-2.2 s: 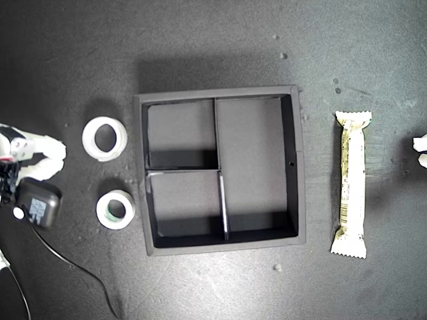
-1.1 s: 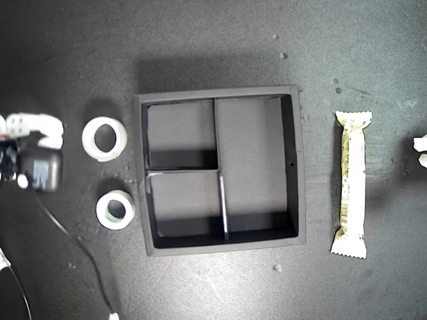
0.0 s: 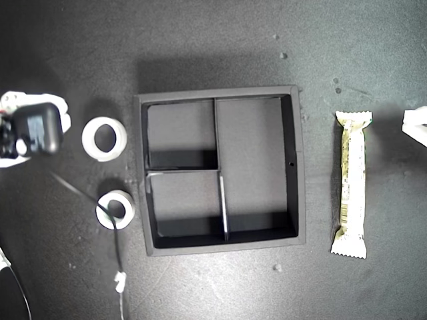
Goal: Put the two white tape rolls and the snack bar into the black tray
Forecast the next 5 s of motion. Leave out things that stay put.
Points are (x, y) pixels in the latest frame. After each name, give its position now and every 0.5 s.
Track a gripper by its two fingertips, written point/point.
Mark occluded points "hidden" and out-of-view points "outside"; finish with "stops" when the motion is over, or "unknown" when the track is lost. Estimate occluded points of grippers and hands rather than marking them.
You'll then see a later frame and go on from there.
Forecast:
larger white tape roll: (105, 139) (105, 139) (105, 139) (105, 139) (100, 137) (89, 132) (106, 135) (146, 141) (164, 136) (173, 133) (174, 132)
yellow wrapped snack bar: (352, 185) (352, 185) (352, 185) (352, 185) (352, 185) (352, 185) (353, 185) (358, 196) (293, 211) (268, 188) (266, 180)
robot's left gripper: (65, 125)/(65, 124) (90, 168)/(94, 155) (79, 178)/(88, 163) (84, 164)/(94, 148) (91, 159)/(99, 147) (82, 145)/(83, 143) (99, 147)/(100, 146) (144, 159)/(145, 158) (156, 148)/(157, 147) (158, 152)/(171, 139) (128, 192)/(145, 175)
robot's right gripper: (402, 127)/(402, 126) (398, 132)/(400, 123) (400, 172)/(397, 154) (374, 195)/(362, 183) (370, 205)/(357, 193) (375, 192)/(351, 179) (357, 197)/(339, 192) (365, 207)/(354, 204) (291, 223)/(279, 224) (288, 222)/(257, 226) (362, 196)/(344, 192)

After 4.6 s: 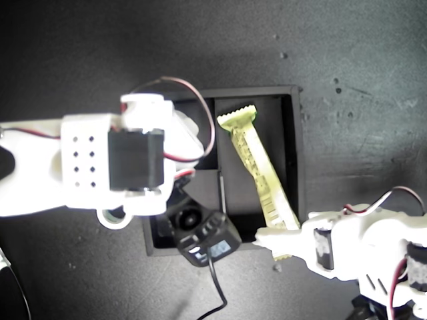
smaller white tape roll: (115, 209) (115, 209) (115, 209) (115, 209) (105, 203) (103, 200) (139, 206) (182, 205) (198, 209) (193, 205) (188, 202)
robot's left gripper: (159, 155)/(174, 141) (110, 209)/(124, 194) (98, 226)/(108, 213) (102, 234)/(111, 221) (107, 225)/(114, 214) (93, 211)/(94, 209) (136, 218)/(138, 217) (171, 220)/(173, 219) (181, 222)/(183, 220) (155, 226)/(178, 204) (70, 205)/(88, 180)
robot's right gripper: (300, 222)/(266, 227) (391, 179)/(383, 173) outside outside outside (426, 152)/(426, 152) (419, 152)/(419, 152) (422, 159)/(422, 159) stops

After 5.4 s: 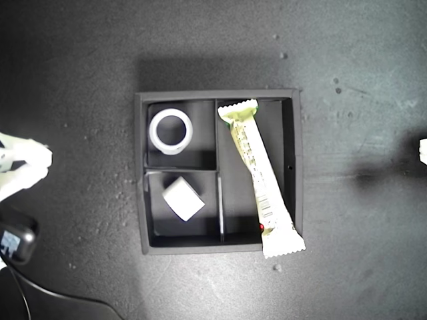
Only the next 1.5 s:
robot's left gripper: (47, 168)/(47, 168) (62, 165)/(62, 164) (65, 164)/(66, 164) (55, 165)/(55, 164)

